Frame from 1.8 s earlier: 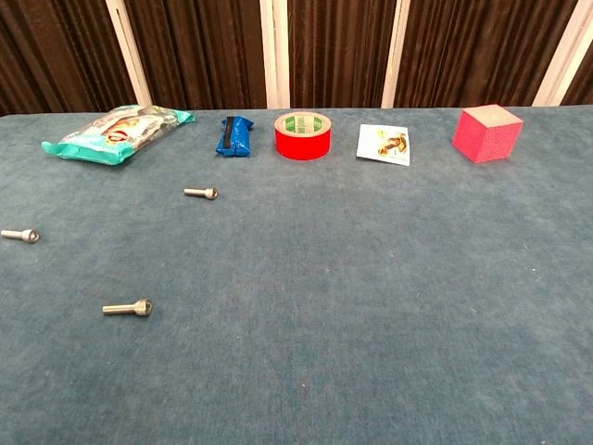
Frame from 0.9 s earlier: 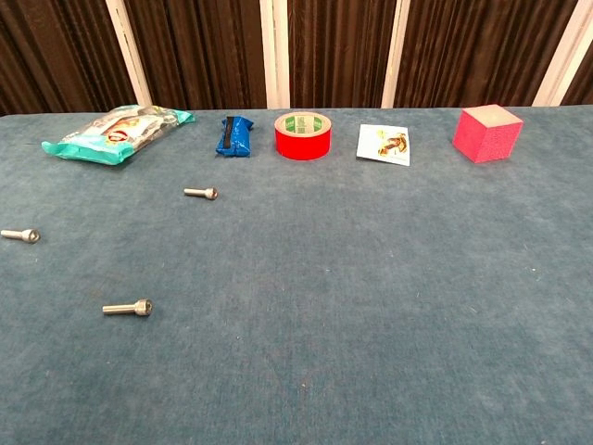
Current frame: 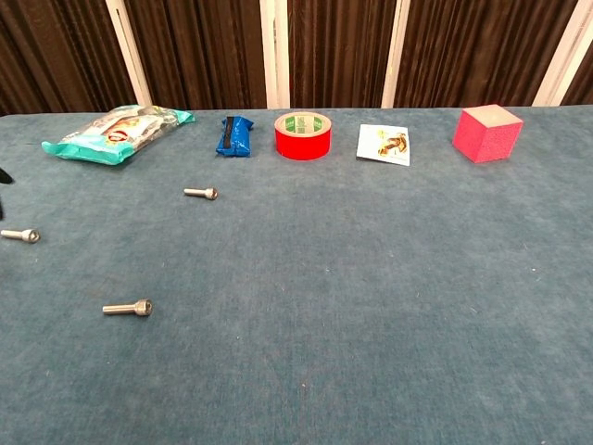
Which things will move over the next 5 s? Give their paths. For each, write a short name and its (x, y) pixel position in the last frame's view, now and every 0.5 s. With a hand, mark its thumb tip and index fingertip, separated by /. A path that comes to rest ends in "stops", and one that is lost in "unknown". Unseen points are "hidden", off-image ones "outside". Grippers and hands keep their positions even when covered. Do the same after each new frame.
silver socket-head bolt: (129, 308) (129, 308) (129, 308) (129, 308) (129, 307) (130, 307) (130, 306) (129, 305) (126, 283) (118, 278) (119, 298)
five-fingered robot hand: (0, 283)/(1, 218) (41, 314)/(82, 257) (84, 320)/(105, 283) (108, 318)/(119, 295) (114, 318)/(125, 294) (112, 316)/(120, 296) (112, 313)/(119, 298) (113, 309)/(119, 296) (111, 282)/(117, 270) (106, 276)/(115, 266) (105, 294)/(114, 284)

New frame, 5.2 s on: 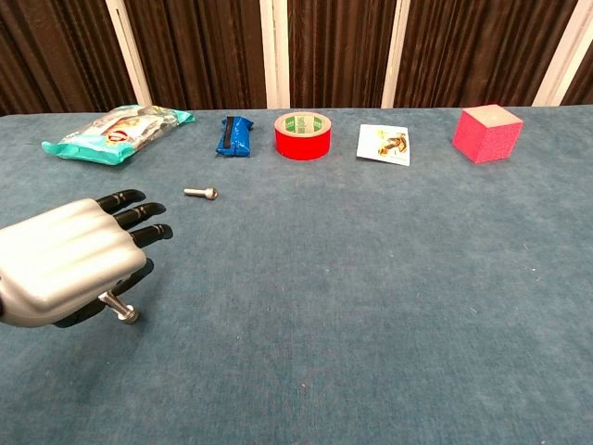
five-fingered robot hand: (105, 302)/(114, 292) (105, 302)/(146, 271) (39, 224)/(81, 178) (0, 204)/(29, 165) (0, 218)/(19, 183) (0, 234)/(19, 209) (0, 239)/(15, 218) (0, 241)/(12, 221) (0, 241)/(14, 224) stops

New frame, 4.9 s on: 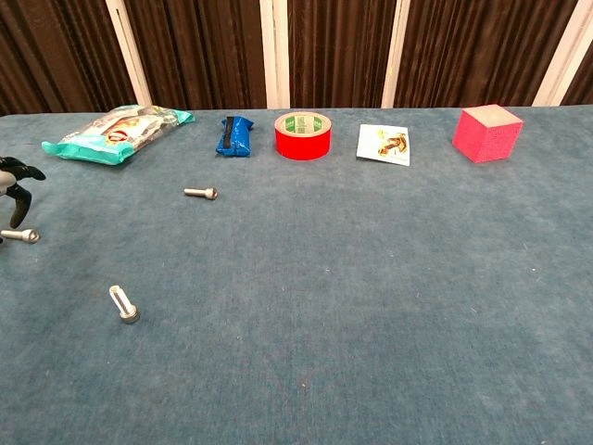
silver socket-head bolt: (21, 235) (18, 237) (18, 237) (18, 237) (16, 239) (16, 240) (20, 238) (33, 220) (41, 198) (44, 210) (43, 216)
five-fingered robot hand: (1, 240)/(13, 226) (5, 240)/(11, 230) (1, 239)/(8, 228) (6, 242)/(18, 229) (2, 243)/(7, 232) (4, 243)/(10, 234) (7, 238)/(14, 229) (17, 215)/(25, 206) (24, 189)/(35, 182) (28, 202)/(38, 194) (30, 206)/(40, 198)

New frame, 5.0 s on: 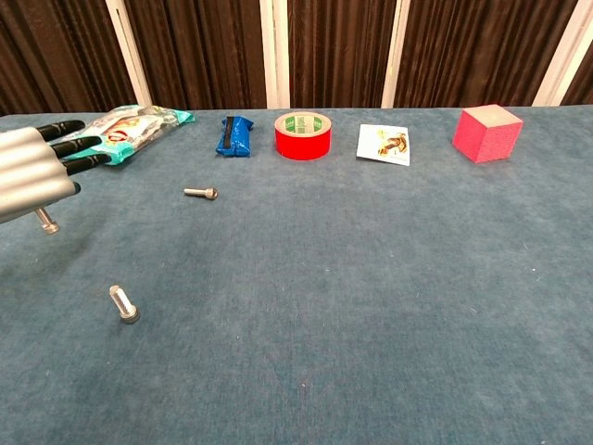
silver socket-head bolt: (43, 216) (38, 225) (33, 232) (39, 233) stops
five-fingered robot hand: (30, 206)/(40, 198) (26, 217)/(36, 210) (22, 224)/(33, 217) (20, 226)/(43, 219) (16, 204)/(58, 166) (58, 177)/(97, 127) (113, 173)/(141, 128) (152, 185)/(172, 152) (176, 191)/(191, 167) (186, 195)/(197, 177) (189, 198)/(197, 185)

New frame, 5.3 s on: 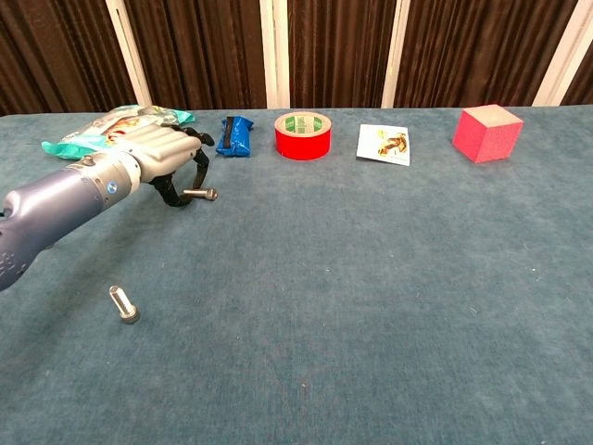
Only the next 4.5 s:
silver socket-head bolt: (201, 194) (201, 197) (199, 178) (191, 177) (186, 186) stops
five-fingered robot hand: (191, 197)/(196, 189) (191, 198)/(196, 190) (187, 175)/(194, 167) (179, 172)/(187, 164) (176, 181)/(185, 173) (176, 189)/(190, 179) (193, 177)/(223, 147) (133, 120)/(162, 72) (16, 55)/(37, 0) outside

